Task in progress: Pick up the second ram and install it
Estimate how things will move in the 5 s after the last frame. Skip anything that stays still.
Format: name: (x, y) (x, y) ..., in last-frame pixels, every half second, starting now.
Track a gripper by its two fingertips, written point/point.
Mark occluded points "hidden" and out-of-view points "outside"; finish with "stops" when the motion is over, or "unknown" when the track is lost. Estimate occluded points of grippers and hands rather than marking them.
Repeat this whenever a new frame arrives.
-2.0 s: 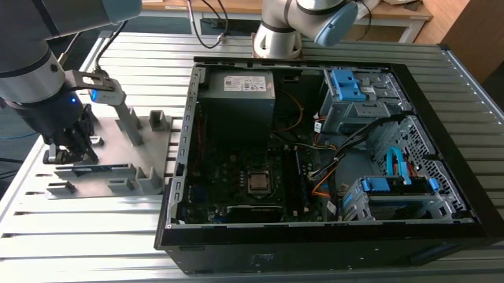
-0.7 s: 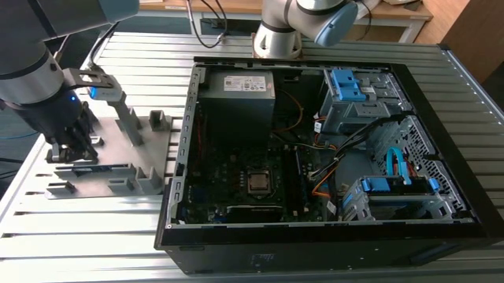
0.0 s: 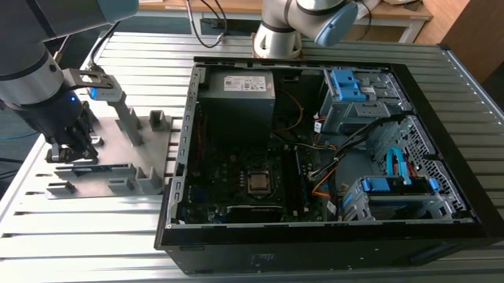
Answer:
gripper: (90, 156)/(90, 156) (90, 156)/(90, 156) (91, 153)/(89, 160) (92, 151)/(88, 163) (93, 154)/(90, 166) (95, 156)/(92, 168) (97, 159)/(94, 170) (99, 161)/(95, 173) (99, 161)/(95, 173) (98, 164)/(97, 170) (97, 166)/(97, 168)

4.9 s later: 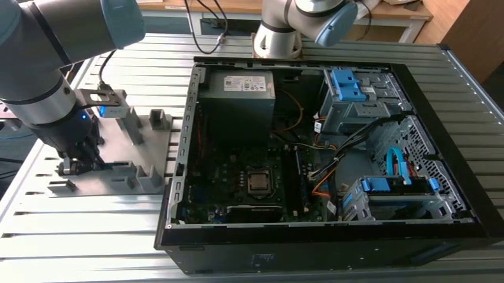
RAM stick: (95, 167) (95, 166) (95, 166) (95, 166) (94, 165) (93, 164) (93, 163) (92, 161) (91, 160) stops
gripper: (97, 166)/(97, 168) (98, 166)/(97, 168) (98, 166)/(97, 168) (98, 166)/(97, 168) (96, 164)/(95, 166) (95, 163)/(95, 164) (95, 162)/(94, 163) (94, 160)/(93, 162) (93, 159)/(92, 161) stops

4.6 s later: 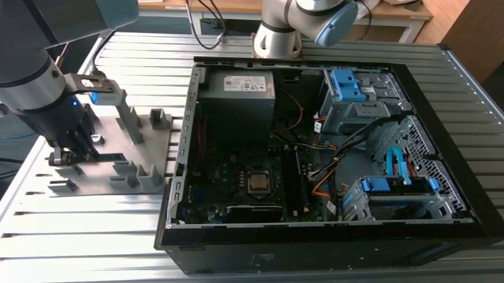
RAM stick: (90, 159) (89, 157) (87, 156) (86, 154) (86, 153) (85, 151) (83, 149) (82, 148) (81, 147) (80, 145) (79, 143)
gripper: (92, 157)/(91, 159) (91, 156)/(90, 157) (90, 154)/(89, 156) (89, 153)/(88, 154) (88, 151)/(87, 153) (87, 150)/(86, 152) (86, 149)/(85, 150) (85, 147)/(84, 149) (84, 146)/(83, 148) (83, 144)/(82, 146) (81, 143)/(81, 144)

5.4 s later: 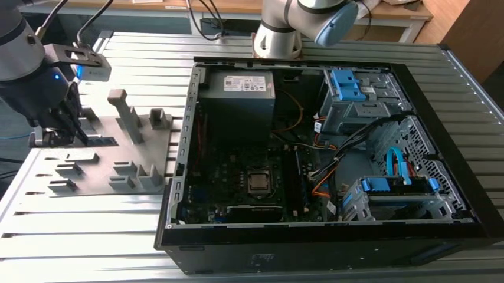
RAM stick: (78, 142) (77, 141) (77, 140) (75, 139) (74, 137) (73, 135) (71, 134) (70, 132) (68, 130) stops
gripper: (81, 141)/(80, 143) (80, 140)/(79, 142) (79, 139)/(78, 140) (78, 137)/(77, 139) (77, 135)/(76, 137) (76, 134)/(75, 136) (75, 132)/(74, 134) (73, 130)/(73, 132) (72, 129)/(71, 131) stops

